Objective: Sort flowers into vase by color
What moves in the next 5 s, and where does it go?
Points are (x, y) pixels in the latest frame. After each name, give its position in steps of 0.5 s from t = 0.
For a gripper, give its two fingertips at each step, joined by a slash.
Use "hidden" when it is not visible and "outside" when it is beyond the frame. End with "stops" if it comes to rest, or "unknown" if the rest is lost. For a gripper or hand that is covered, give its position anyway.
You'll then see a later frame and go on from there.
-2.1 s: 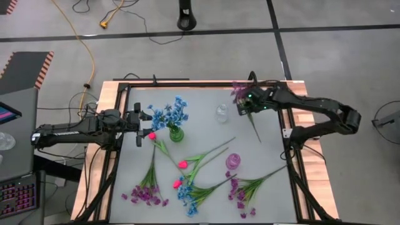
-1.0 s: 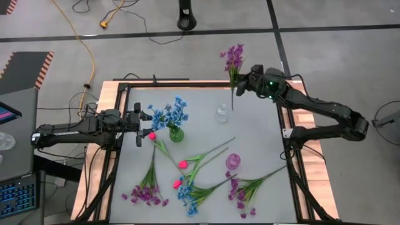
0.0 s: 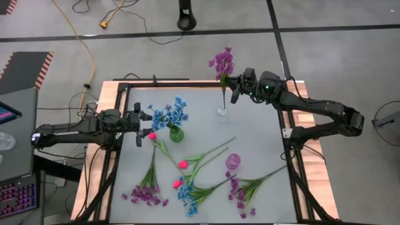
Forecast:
compact purple flower bunch: (223, 71) (218, 73) (214, 76) (215, 79) (216, 82) (217, 85) (220, 88) stops
robot's right gripper: (222, 78)/(222, 78) (221, 78)/(221, 77) (215, 83)/(215, 82) (217, 87)/(217, 86) (217, 88)/(218, 87) (219, 93)/(221, 90) (230, 100)/(233, 95) (237, 119)/(239, 115) (241, 156)/(241, 150) (253, 176)/(254, 170) (261, 184)/(261, 178)

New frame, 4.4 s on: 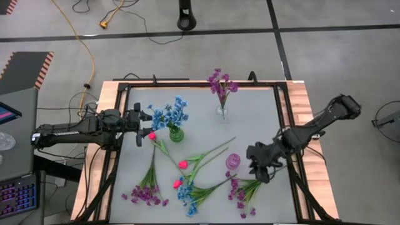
spreading purple flower bunch: (249, 189) (249, 189) (249, 189) (249, 189) (248, 188) (247, 186) (245, 183) (243, 184) (235, 183) (225, 182) (216, 179)
robot's right gripper: (250, 174)/(250, 168) (260, 184)/(260, 177) (262, 184)/(262, 178) (261, 184)/(262, 177) (261, 184)/(261, 178) (260, 183)/(260, 181) (258, 184)/(258, 183) (256, 187)/(256, 186) (250, 191)/(250, 191) (237, 190)/(237, 189) (227, 188)/(227, 187)

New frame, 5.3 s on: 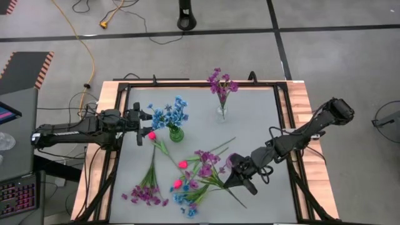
spreading purple flower bunch: (211, 178) (220, 158) (230, 139) (229, 123) (233, 109) (236, 99) (234, 94) (231, 91) (232, 92) stops
robot's right gripper: (224, 187)/(224, 187) (225, 177)/(224, 177) (229, 147)/(229, 146) (223, 117)/(223, 117) (231, 108)/(231, 108) (233, 100)/(233, 100) (229, 98)/(229, 98) (229, 96)/(229, 96) (229, 97)/(230, 96) (229, 98)/(230, 97) (227, 103)/(229, 100)

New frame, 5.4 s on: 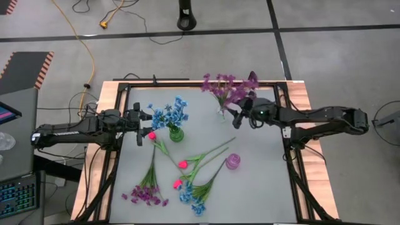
robot's left gripper: (158, 118)/(159, 127) (158, 118)/(159, 127) (158, 118)/(159, 127) (158, 118)/(159, 127) (159, 120)/(159, 129) (159, 130)/(158, 139) (154, 137)/(156, 141) (151, 145)/(156, 145) (155, 148)/(161, 145) (159, 147)/(165, 143) (158, 149)/(164, 146)
robot's right gripper: (226, 108)/(230, 101) (233, 116)/(238, 108) (244, 118)/(249, 111) (245, 125)/(250, 117) (243, 141)/(248, 134) (239, 147)/(243, 139) (237, 147)/(240, 139) stops

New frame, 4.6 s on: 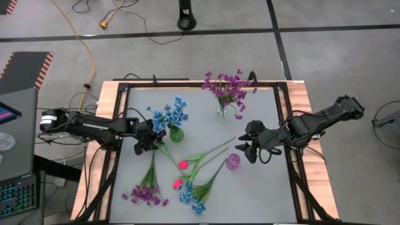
pink tulip: (166, 152) (165, 152) (164, 151) (163, 148) (162, 144) (158, 140) (155, 139) (152, 137) (149, 136) (153, 138) (167, 145)
pink tulip: (197, 169) (197, 169) (196, 169) (194, 169) (192, 169) (190, 168) (187, 168) stops
robot's left gripper: (159, 148)/(164, 144) (158, 149)/(164, 145) (159, 148)/(161, 147) (162, 141)/(162, 141) (163, 137)/(163, 137) (156, 135)/(156, 135) (155, 134)/(155, 134) (153, 134)/(153, 134) (149, 135)/(149, 135) (152, 136)/(152, 136) (165, 141)/(165, 141)
robot's right gripper: (235, 147)/(239, 139) (235, 147)/(239, 139) (235, 147)/(239, 139) (235, 147)/(239, 139) (233, 148)/(236, 140) (232, 148)/(235, 140) (230, 147)/(233, 140) (229, 147)/(232, 140) (227, 147)/(229, 139) (216, 143)/(219, 136) (199, 150)/(201, 140)

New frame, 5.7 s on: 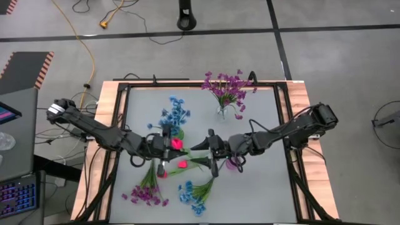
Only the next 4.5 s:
pink tulip: (186, 154) (189, 155) (192, 156) (199, 153) (218, 144) (229, 137) (232, 135) (236, 136) (235, 143) (231, 146)
robot's left gripper: (188, 152)/(188, 152) (193, 154)/(193, 154) (193, 154)/(193, 154) (193, 152)/(192, 160) stops
robot's right gripper: (191, 160)/(191, 149) (192, 163)/(192, 153) (192, 158)/(192, 157) (199, 158)/(199, 157) (219, 147)/(219, 146) (230, 140)/(231, 138) (232, 138)/(233, 137) (235, 138)/(236, 137) (233, 145)/(233, 144) (231, 146)/(231, 145)

